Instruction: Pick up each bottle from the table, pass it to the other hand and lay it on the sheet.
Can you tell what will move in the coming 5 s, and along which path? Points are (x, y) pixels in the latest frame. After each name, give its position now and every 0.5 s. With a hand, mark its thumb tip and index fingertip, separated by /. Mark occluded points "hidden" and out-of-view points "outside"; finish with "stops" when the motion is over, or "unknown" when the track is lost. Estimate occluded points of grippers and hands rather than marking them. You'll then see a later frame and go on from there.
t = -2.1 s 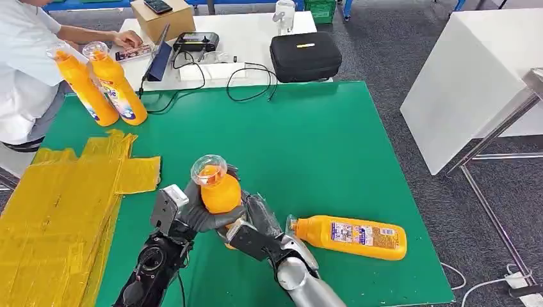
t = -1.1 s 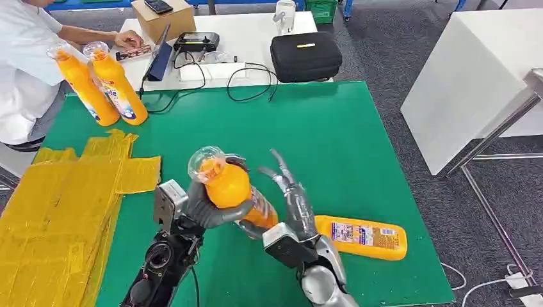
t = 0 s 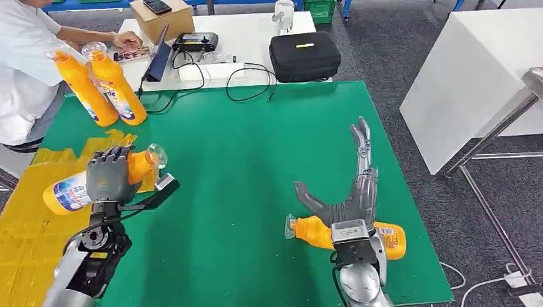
orange detergent bottle: (103, 181) (101, 189) (99, 195) (98, 200) (95, 202) stops
left robot hand: (138, 183)/(132, 147) (135, 193)/(135, 158) (136, 198)/(133, 161) (138, 201)/(131, 163) (136, 202)/(126, 165) (135, 202)/(124, 165) (141, 203)/(132, 163) (148, 198)/(133, 156) (153, 189)/(123, 145) (157, 179)/(113, 135) (152, 173)/(101, 128)
right robot hand: (298, 182)/(361, 118) (296, 182)/(360, 116) (290, 182)/(350, 115) (282, 183)/(337, 114) (278, 183)/(331, 113) (275, 182)/(325, 113) (276, 186)/(323, 119) (280, 200)/(316, 137) (287, 220)/(302, 161) (293, 240)/(287, 186) (304, 248)/(294, 197)

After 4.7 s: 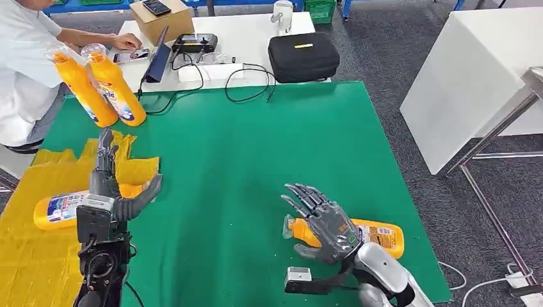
orange detergent bottle: (93, 204) (94, 205) (95, 205) (95, 205) (95, 205) (89, 178) (79, 141) (70, 117) (66, 108) stops
orange detergent bottle: (349, 237) (354, 237) (360, 237) (361, 235) (362, 234) (367, 230) (375, 227) (380, 225) stops
left robot hand: (159, 176)/(109, 131) (148, 171)/(96, 127) (137, 167)/(82, 123) (134, 167)/(78, 125) (131, 168)/(73, 127) (128, 169)/(70, 129) (127, 170)/(69, 131) (129, 170)/(72, 132) (130, 171)/(73, 133) (130, 171)/(73, 134) (132, 170)/(77, 134)
right robot hand: (295, 248)/(282, 196) (311, 249)/(302, 198) (326, 250)/(322, 201) (329, 249)/(324, 200) (331, 247)/(327, 198) (343, 246)/(342, 198) (359, 245)/(362, 197) (373, 244)/(376, 196) (380, 243)/(384, 196) (386, 243)/(390, 198) (387, 242)/(391, 204)
person's right hand: outside outside outside outside (61, 204)/(46, 206) (64, 170)/(54, 187) (64, 131)/(60, 157) (53, 114)/(52, 130) (42, 92)/(46, 100) outside outside

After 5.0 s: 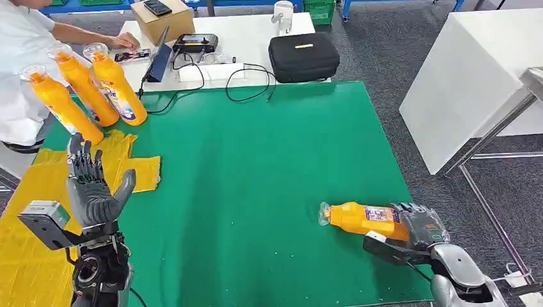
orange detergent bottle: (383, 222) (372, 215) (347, 191) (321, 166) (292, 157) (258, 171) (234, 179) (226, 177) (218, 175) (193, 176) (143, 180)
left robot hand: (132, 170)/(77, 134) (132, 168)/(80, 131) (184, 188)/(148, 137) (236, 208)/(216, 143) (265, 218)/(254, 147) (260, 214)/(249, 147) (254, 209)/(240, 148) (247, 202)/(228, 149) (240, 195)/(215, 151) (216, 191)/(191, 154) (165, 192)/(148, 158)
right robot hand: (387, 242)/(391, 204) (378, 237)/(381, 198) (340, 215)/(359, 184) (302, 193)/(337, 171) (272, 189)/(311, 165) (252, 211)/(277, 172) (243, 222)/(259, 172) (246, 216)/(267, 162) (250, 210)/(274, 152) (261, 204)/(289, 144) (281, 196)/(317, 136)

